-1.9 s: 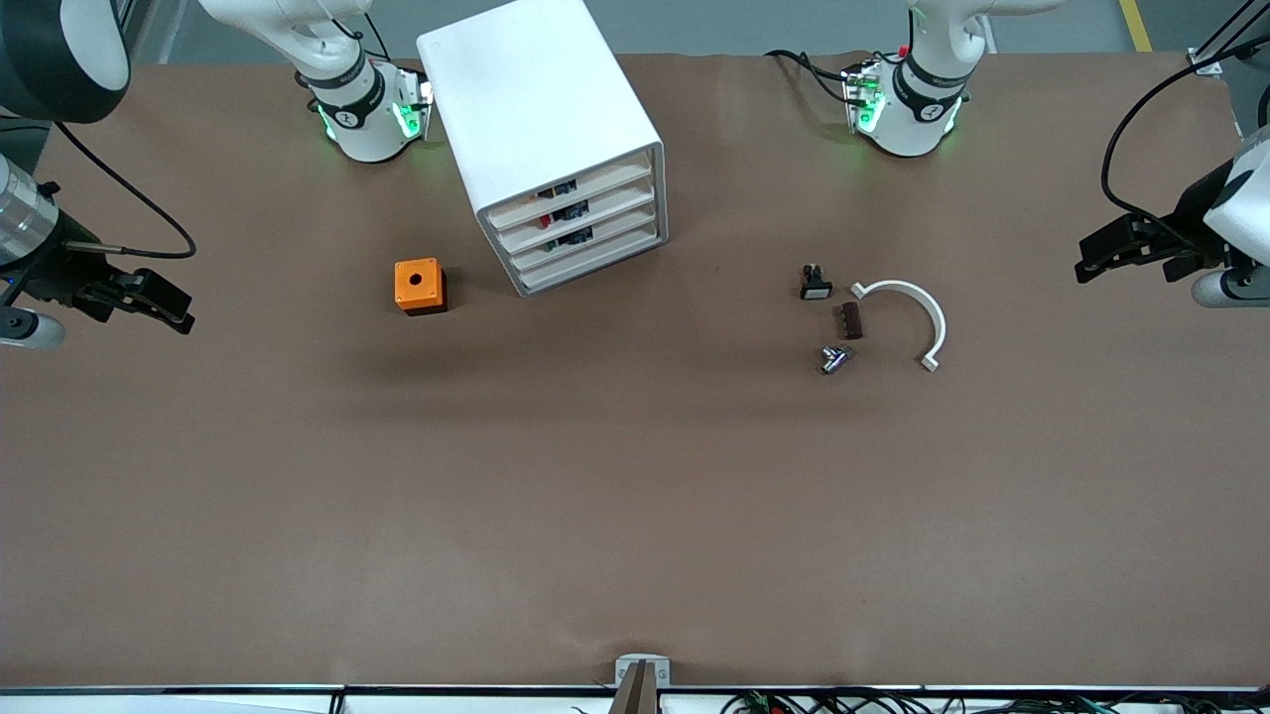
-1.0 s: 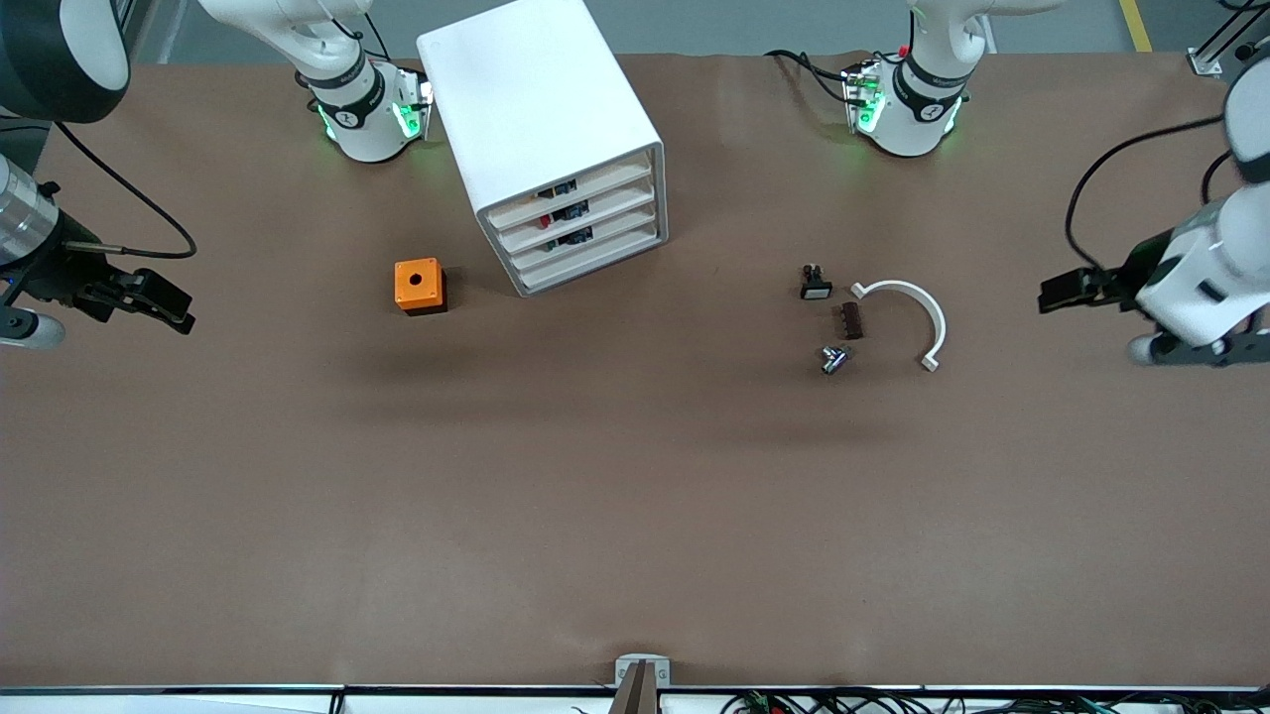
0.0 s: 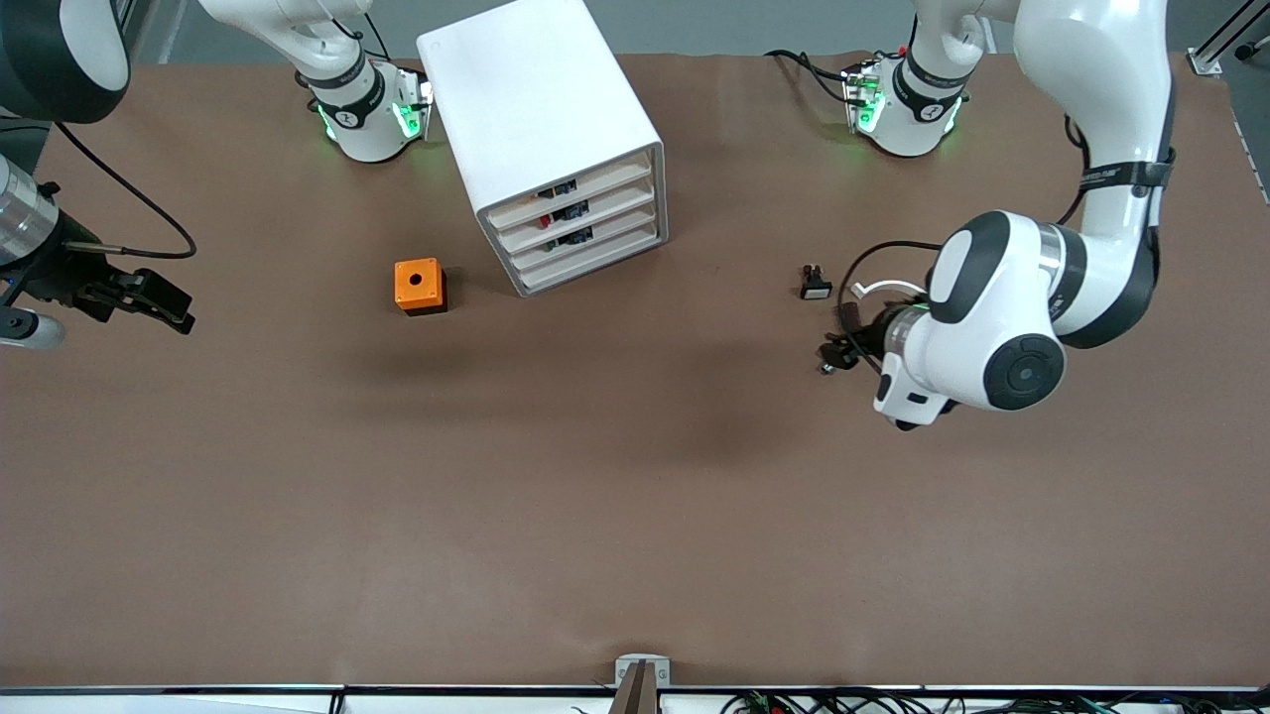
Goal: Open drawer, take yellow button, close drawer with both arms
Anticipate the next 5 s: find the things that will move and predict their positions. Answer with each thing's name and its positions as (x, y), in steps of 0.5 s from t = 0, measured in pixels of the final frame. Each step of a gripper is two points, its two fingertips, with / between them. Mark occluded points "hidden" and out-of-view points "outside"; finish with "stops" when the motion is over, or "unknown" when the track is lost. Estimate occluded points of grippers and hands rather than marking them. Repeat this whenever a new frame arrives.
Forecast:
white top drawer: (544, 123) (544, 123) (544, 123) (544, 123) (544, 123) (544, 123) (546, 128) (549, 136) (560, 163) (572, 190) (575, 198)
yellow push button with dark body: (556, 188) (556, 188) (556, 188) (556, 188) (556, 188) (556, 188) (556, 190) (556, 192) (568, 214) (580, 241) (583, 250)
robot's left gripper: (832, 339)/(886, 309) (758, 323)/(789, 269) (697, 281)/(711, 228) (659, 242)/(665, 200) (635, 213)/(639, 183) (616, 179)/(618, 157) (610, 163)/(611, 153) (612, 161)/(612, 157) (633, 196)/(633, 192) (652, 228)/(652, 222) (653, 248)/(656, 223)
robot's right gripper: (112, 316)/(187, 327) (112, 316)/(187, 327) (112, 316)/(187, 327) (112, 316)/(187, 327) (112, 316)/(187, 327) (113, 316)/(187, 327) (109, 315)/(183, 327) (104, 315)/(178, 327) (121, 306)/(189, 328) (231, 281)/(284, 321) (358, 244)/(399, 293)

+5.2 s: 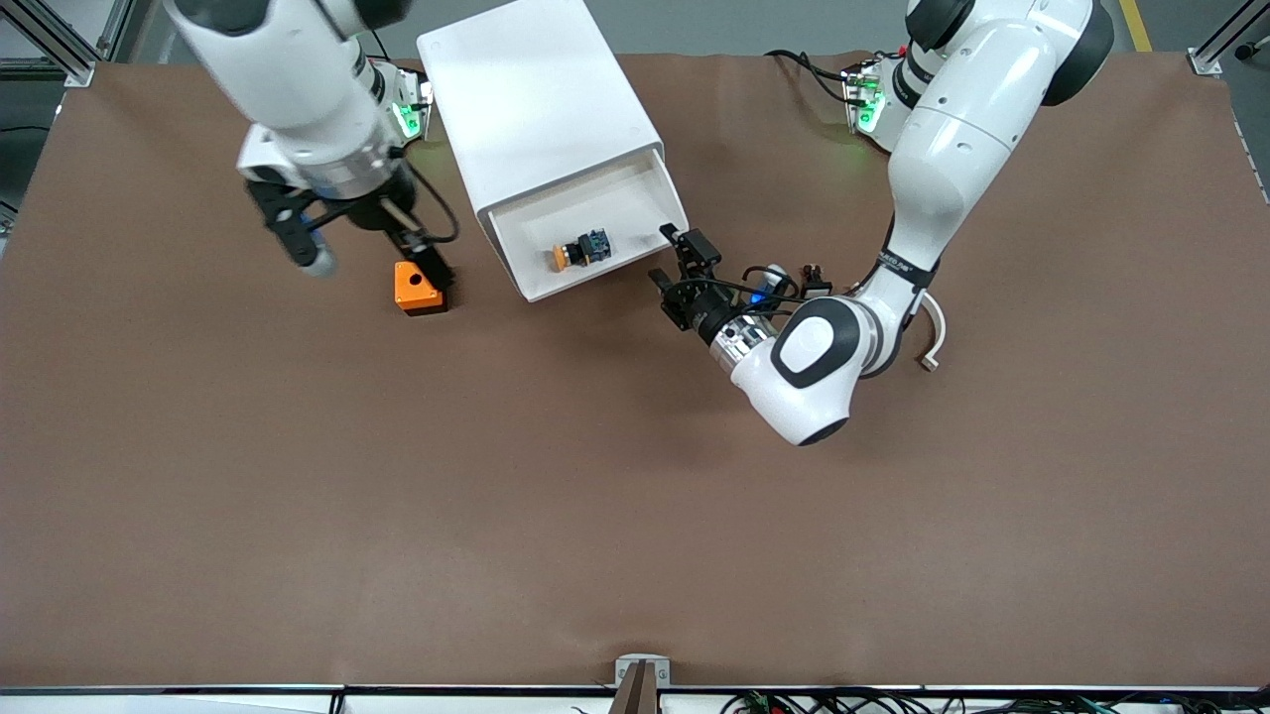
white top drawer: (575, 198) (575, 198) (575, 198) (575, 198) (575, 198) (575, 198) (575, 198) (575, 198) (569, 183) (559, 160) (552, 143)
yellow push button with dark body: (583, 250) (583, 250) (583, 250) (583, 251) (582, 252) (549, 267) (455, 297) (310, 338) (207, 373) (179, 404) (193, 423)
robot's left gripper: (651, 269)/(662, 227) (679, 316)/(704, 265) (692, 349)/(728, 299) (684, 384)/(724, 340) (682, 392)/(727, 353) (666, 380)/(715, 346) (630, 344)/(684, 314) (603, 309)/(657, 285) (579, 278)/(633, 259) (562, 248)/(616, 229) (552, 226)/(603, 205)
robot's right gripper: (408, 234)/(445, 283) (495, 226)/(530, 275) (534, 224)/(567, 269) (559, 227)/(590, 270) (572, 246)/(587, 266) (552, 257)/(567, 276) (460, 294)/(479, 312) (306, 336)/(331, 348) (202, 366)/(230, 371) (167, 403)/(194, 403) (187, 431)/(211, 429)

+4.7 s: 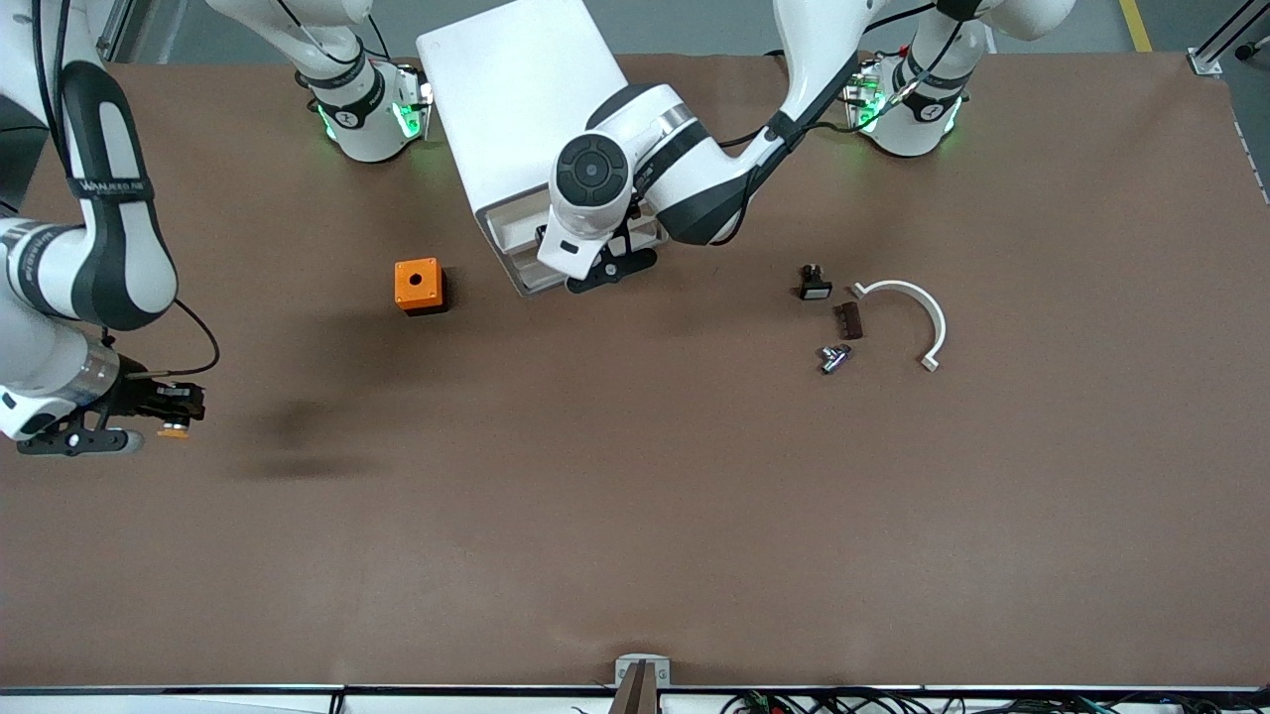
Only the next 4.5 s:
white top drawer: (556, 153) (550, 138) (545, 127) stops
yellow push button with dark body: (177, 415) (201, 427) (225, 434) stops
robot's left gripper: (559, 241)/(612, 222) (552, 224)/(604, 202) (550, 221)/(600, 198) (550, 221)/(599, 196) (574, 260)/(624, 231) (708, 307)/(766, 276) (872, 263)/(945, 246) (1034, 212)/(1109, 210) (1065, 247)/(1142, 246) (1092, 268)/(1175, 268)
robot's right gripper: (172, 413)/(198, 412) (195, 434)/(219, 432) (216, 436)/(238, 433) (216, 436)/(252, 432) (190, 431)/(245, 423) (151, 398)/(213, 391) (112, 352)/(183, 345) (86, 319)/(160, 318) (51, 300)/(131, 302) (18, 289)/(104, 291)

